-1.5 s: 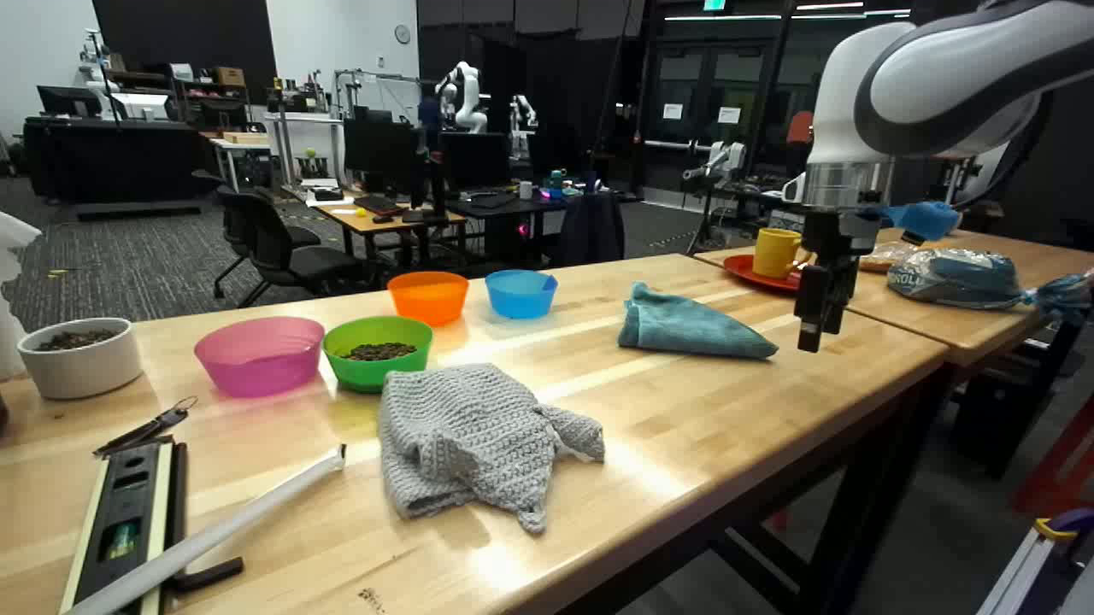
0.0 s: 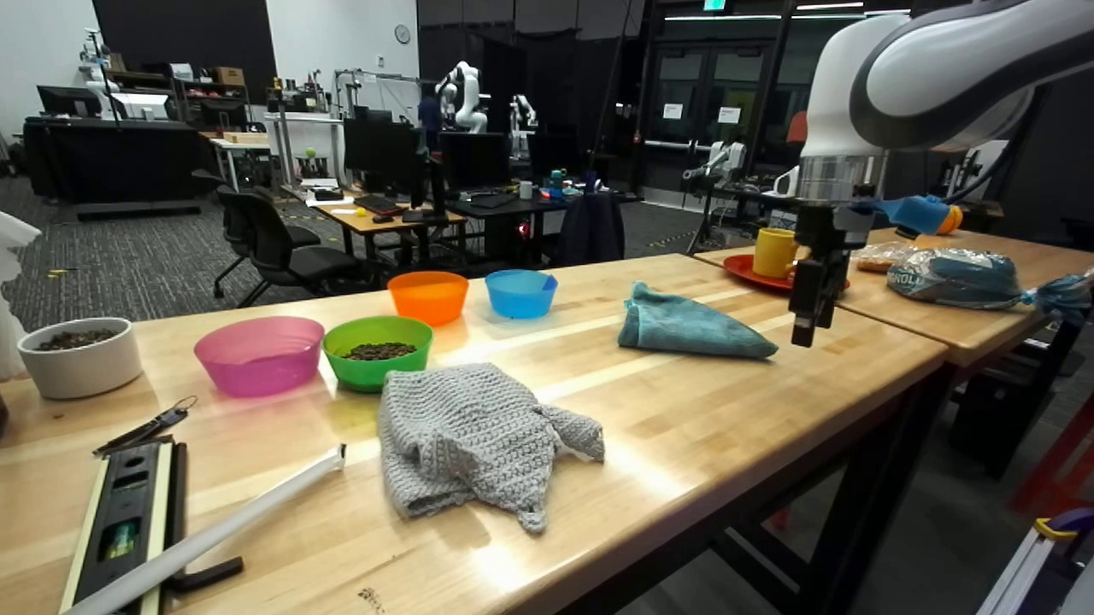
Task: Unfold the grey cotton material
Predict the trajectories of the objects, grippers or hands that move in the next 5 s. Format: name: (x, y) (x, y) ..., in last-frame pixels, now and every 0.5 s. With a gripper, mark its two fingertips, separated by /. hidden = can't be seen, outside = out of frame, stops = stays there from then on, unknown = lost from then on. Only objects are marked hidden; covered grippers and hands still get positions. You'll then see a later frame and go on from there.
grey knitted cloth: (473, 437) (473, 437) (473, 437) (473, 437) (473, 437) (473, 437) (475, 436) (478, 432) (480, 429) (507, 416) (559, 391)
gripper: (819, 329)/(801, 347) (788, 314)/(778, 334) (738, 302)/(735, 326) (676, 302)/(667, 322) (626, 328)/(611, 344) (596, 351)/(575, 365) (570, 383)/(544, 399) (552, 410)/(529, 427) (539, 417)/(531, 423) (563, 374)/(562, 374) (625, 319)/(624, 318)

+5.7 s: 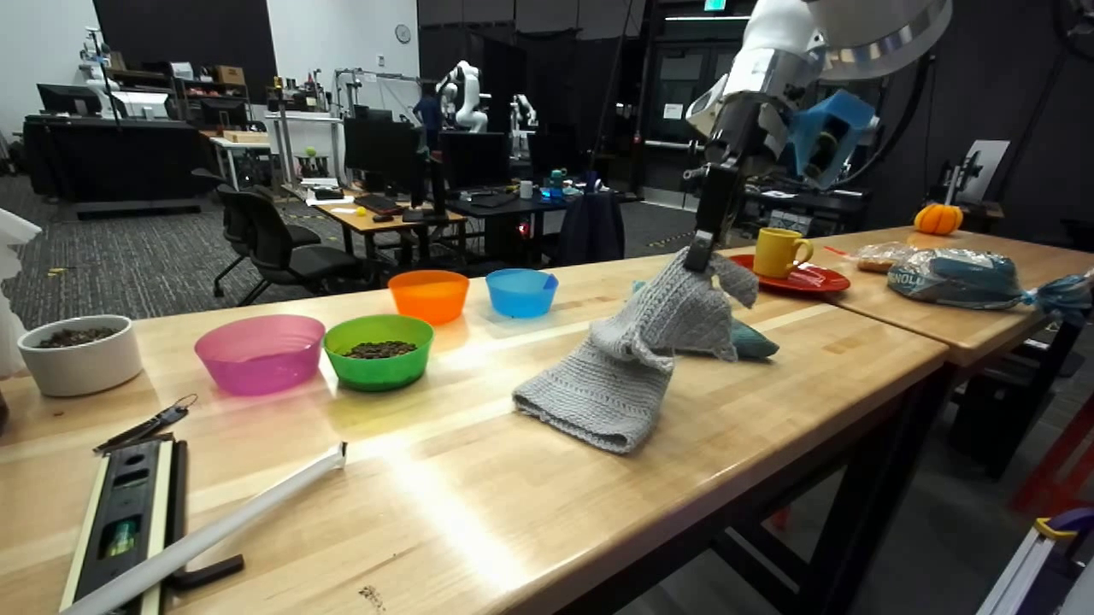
grey knitted cloth: (636, 355) (655, 314) (674, 272) (684, 245) (673, 251) (634, 268) (584, 302) (562, 365) (557, 388) stops
gripper: (692, 275)/(691, 274) (705, 215)/(705, 214) (710, 161)/(710, 160) (704, 150)/(703, 148) (694, 155)/(693, 154) (631, 190)/(630, 189) (569, 234)/(567, 233) (553, 264)/(539, 261) (594, 273)/(572, 265) (649, 321)/(643, 327) (681, 350)/(681, 352)

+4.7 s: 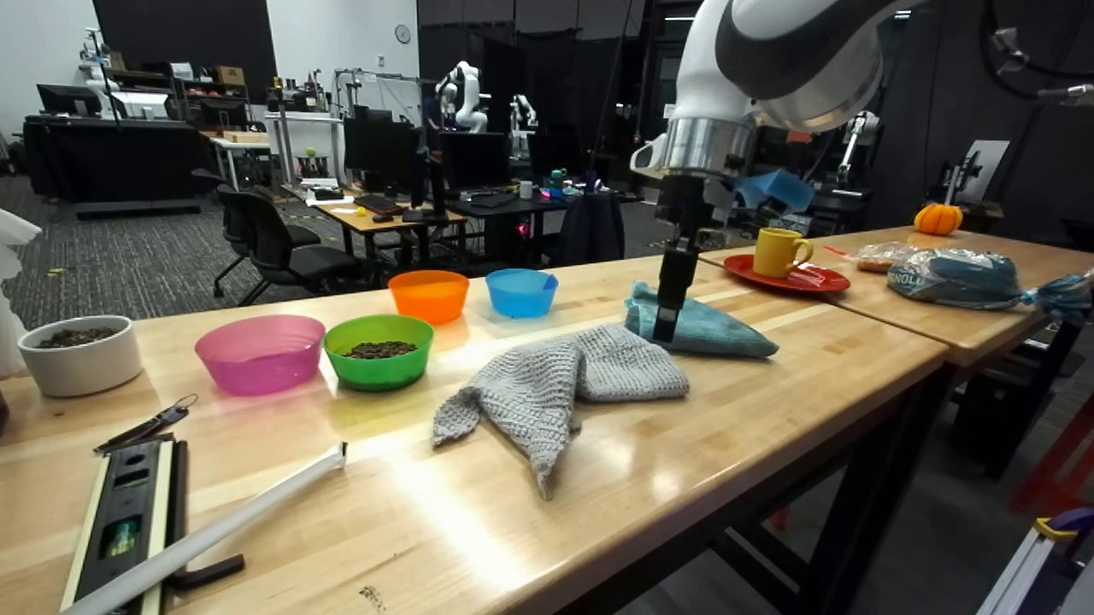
grey knitted cloth: (557, 388) (557, 388) (557, 388) (557, 388) (555, 391) (554, 395) (589, 404) (643, 398) (672, 393) stops
gripper: (663, 336)/(661, 343) (685, 349)/(685, 349) (666, 338)/(666, 338) (645, 341)/(645, 342) (631, 366)/(631, 366) (630, 381)/(631, 382) (688, 397)/(688, 397) (752, 391)/(752, 391) (768, 382)/(768, 383) (741, 339)/(748, 353) (694, 313)/(700, 330)

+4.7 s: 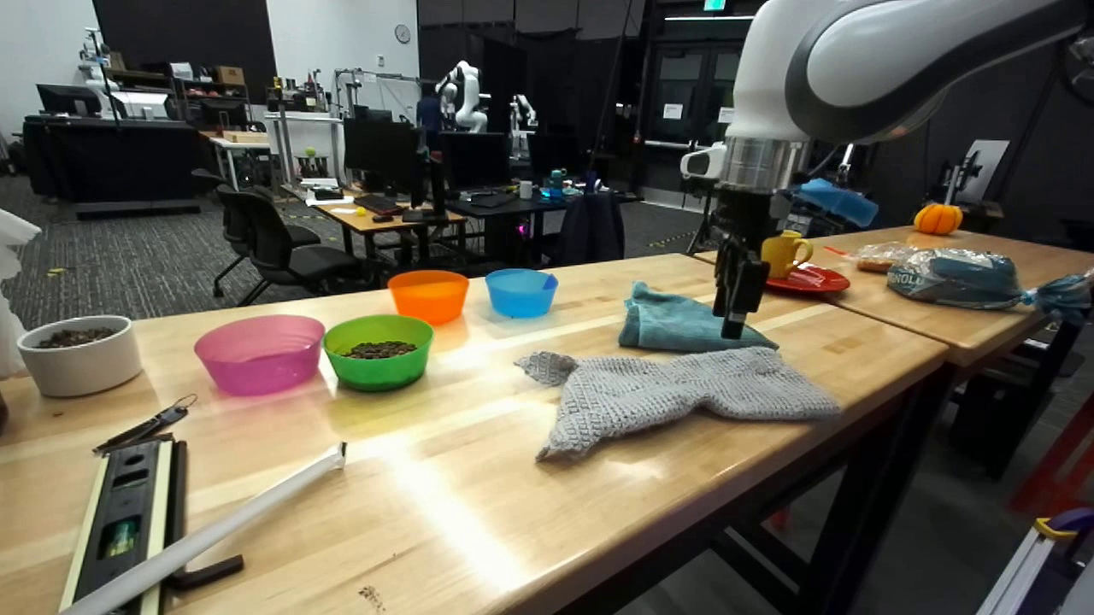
grey knitted cloth: (672, 393) (672, 393) (672, 393) (672, 393) (672, 393) (672, 393) (644, 403) (602, 417) (556, 439) (540, 448) (540, 448)
gripper: (719, 319)/(728, 340) (674, 313)/(676, 320) (637, 318)/(637, 318) (602, 336)/(602, 336) (587, 365)/(587, 366) (577, 397)/(577, 398) (560, 404)/(560, 405) (514, 431)/(514, 432) (458, 478)/(458, 479) (435, 454)/(435, 455) (461, 402)/(463, 412)

